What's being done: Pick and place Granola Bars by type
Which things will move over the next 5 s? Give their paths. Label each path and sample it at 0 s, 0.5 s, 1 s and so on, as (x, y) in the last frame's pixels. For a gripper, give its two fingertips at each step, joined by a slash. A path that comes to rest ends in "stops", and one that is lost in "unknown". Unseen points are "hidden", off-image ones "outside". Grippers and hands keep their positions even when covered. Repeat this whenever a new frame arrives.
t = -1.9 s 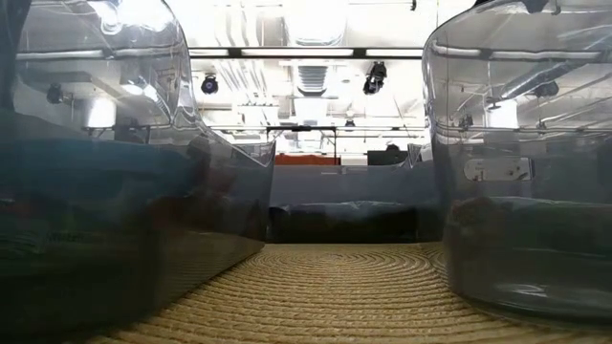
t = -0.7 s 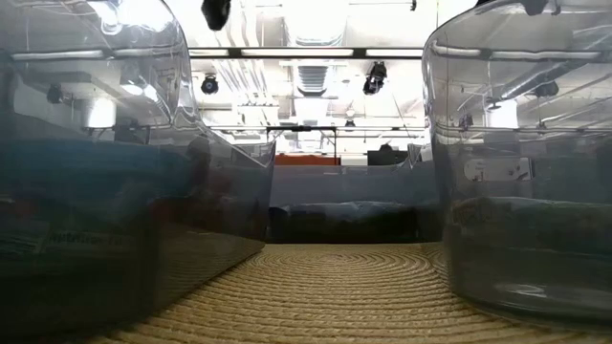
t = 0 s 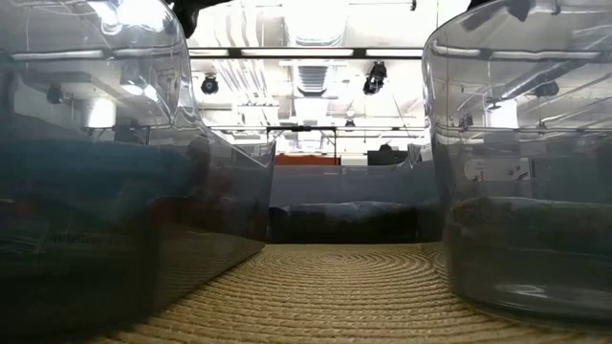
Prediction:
blue-wrapped granola bar: hidden hidden hidden hidden hidden hidden hidden hidden hidden (447, 131) (444, 57)
robot's right gripper: (461, 30)/(461, 30) (454, 59)/(456, 61) (442, 109)/(456, 112) (431, 123)/(445, 128) (418, 164)/(429, 167) (430, 200)/(441, 202) (435, 222)/(448, 222) (442, 228)/(448, 228) (451, 223)/(453, 224) (451, 166)/(453, 167) (429, 56)/(430, 59)

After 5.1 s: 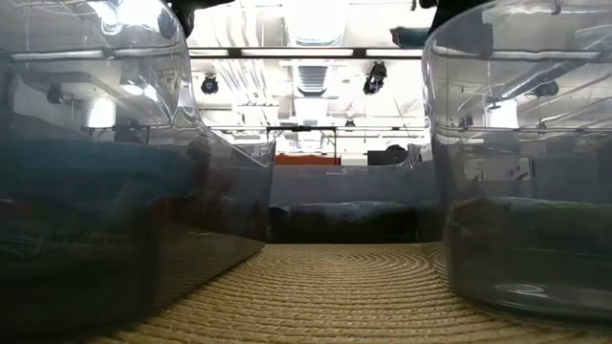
blue-wrapped granola bar: (443, 38) (483, 5) (505, 30) (525, 75) (529, 97) (537, 152) (545, 207) (547, 218) stops
robot's left gripper: outside outside outside outside (234, 4)/(234, 4) (234, 6)/(234, 6) (234, 6)/(234, 6) (234, 6)/(234, 6) (234, 6)/(234, 6) (236, 1)/(236, 1) (255, 6)/outside
robot's right gripper: (429, 45)/(430, 49) (469, 7)/(469, 13) (515, 15)/(512, 23) (530, 93)/(527, 99) (541, 102)/(537, 109) (564, 122)/(547, 143) (554, 118)/(540, 138) (473, 30)/(471, 42) outside outside outside

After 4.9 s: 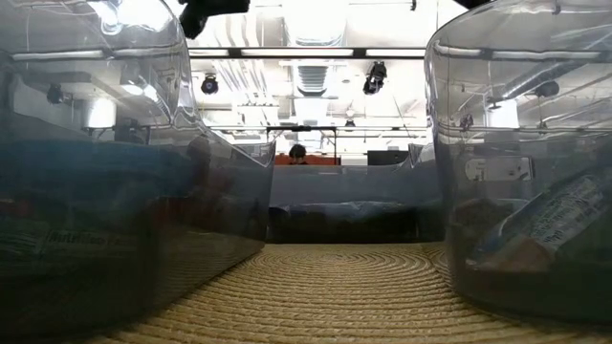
robot's left gripper: (248, 8)/(248, 5) (275, 37)/(281, 21) (300, 82)/(312, 74) (306, 149)/(321, 145) (309, 190)/(325, 188) (308, 213)/(326, 213) (307, 223)/(320, 225) (309, 224)/(317, 225) (308, 222)/(315, 223) (307, 202)/(312, 202) (346, 136)/(351, 131)
robot's right gripper: outside outside (427, 4)/(427, 4) (441, 19)/(441, 19) (444, 22)/(444, 22) (444, 22)/(444, 22) (444, 22)/(444, 22) (444, 22)/(444, 22) (444, 22)/(444, 22) (444, 22)/(444, 22) (453, 15)/(453, 15)

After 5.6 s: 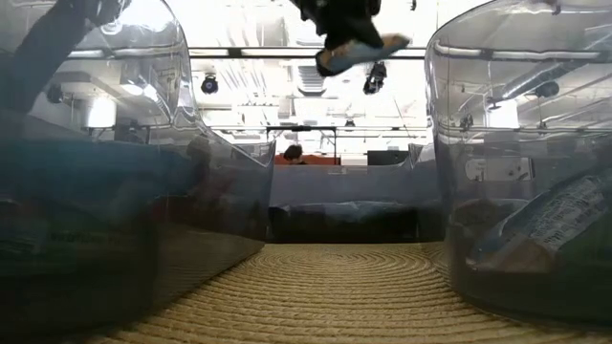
blue-wrapped granola bar: (547, 218) (547, 218) (547, 218) (547, 218) (547, 218) (547, 218) (547, 218) (547, 218) (547, 218) (547, 220) (546, 230)
blue and orange granola bar: (362, 54) hidden hidden hidden (473, 43) (471, 43) (472, 43) (478, 53) (492, 67) (540, 122) (540, 156)
robot's left gripper: (374, 58)/(376, 47) outside outside outside outside outside (534, 2)/outside (526, 29)/(533, 4) (526, 28)/(532, 2) (523, 45)/outside (536, 19)/outside

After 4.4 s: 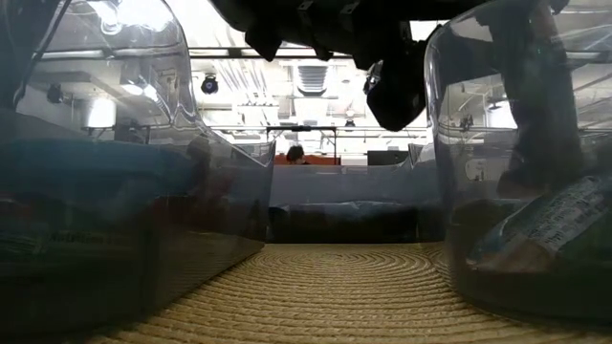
blue-wrapped granola bar: (547, 218) (546, 228) (545, 234) stops
blue and orange granola bar: (540, 115) (540, 149) (540, 170) stops
robot's left gripper: (520, 51)/(529, 4) (537, 18)/outside outside outside outside outside (244, 19)/(244, 19) stops
robot's right gripper: outside outside outside outside outside (490, 7)/(490, 7) (466, 10)/(466, 10) (437, 31)/(437, 31) (405, 36)/(411, 46) (379, 59)/(387, 70) (368, 68)/(375, 79)

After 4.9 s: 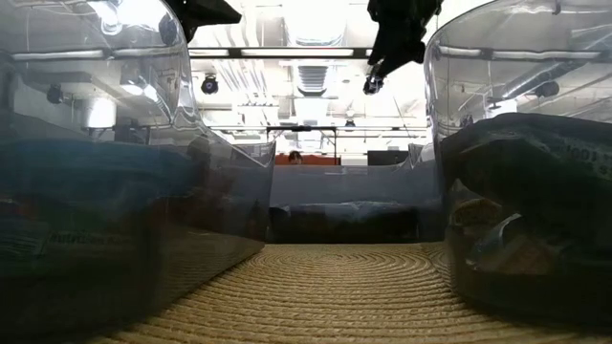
green and brown granola bar: hidden hidden hidden hidden hidden hidden hidden (355, 142) (363, 58) (417, 16) (470, 25)
robot's left gripper: (240, 19)/(240, 19) (240, 20)/(240, 20) (240, 22)/(240, 22) (239, 35)/(239, 35) stops
robot's right gripper: (371, 65)/(378, 76) (379, 115)/(387, 124) (386, 160)/(395, 165) (385, 184)/(393, 188) (381, 225)/(390, 226) (375, 223)/(381, 224) (378, 219)/(379, 219) (365, 152)/(365, 154) (375, 67)/(375, 71) (455, 19)/(453, 27) outside

